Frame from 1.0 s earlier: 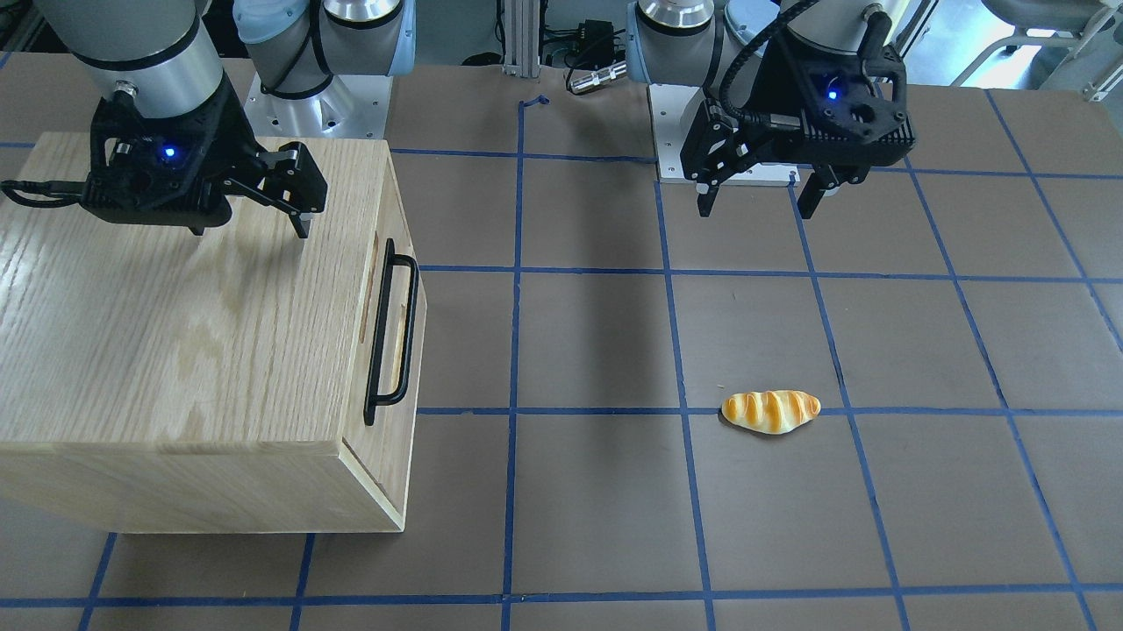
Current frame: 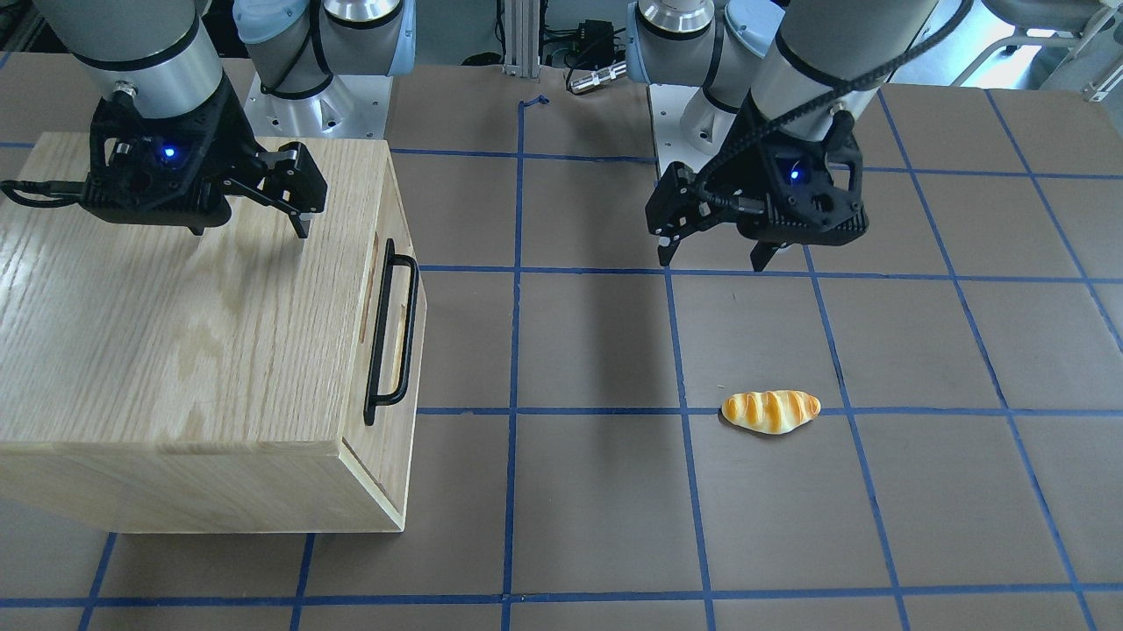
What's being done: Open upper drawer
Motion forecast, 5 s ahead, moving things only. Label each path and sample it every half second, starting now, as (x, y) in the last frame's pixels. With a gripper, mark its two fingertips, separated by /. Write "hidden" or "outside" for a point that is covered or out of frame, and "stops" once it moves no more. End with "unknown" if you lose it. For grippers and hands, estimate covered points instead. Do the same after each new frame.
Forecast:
wooden upper drawer with black handle: (267, 323) (267, 323) (267, 323) (267, 323) (268, 323) (271, 323) (280, 323) (293, 323) (322, 323) (354, 323) (386, 323)
robot's left gripper: (752, 261)/(665, 259) (632, 320)/(552, 315) (525, 340)/(447, 335) (486, 338)/(410, 333) (479, 333)/(403, 329) (485, 333)/(411, 327) (501, 335)/(426, 329) (513, 337)/(437, 328) (538, 345)/(464, 338) (585, 344)/(511, 339) (608, 339)/(535, 335)

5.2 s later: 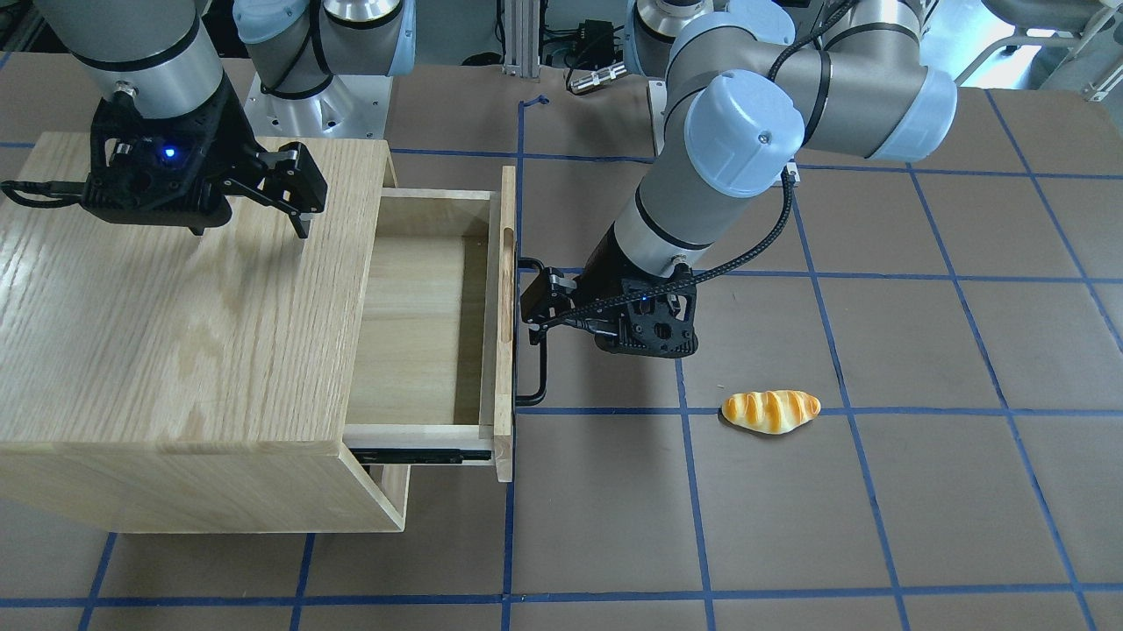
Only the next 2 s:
wooden upper drawer with black handle: (400, 323) (429, 323) (446, 323) (458, 323) (458, 323)
robot's left gripper: (612, 338)/(539, 334) (639, 335)/(568, 332) (663, 330)/(591, 326) (695, 298)/(619, 295) (771, 225)/(683, 220)

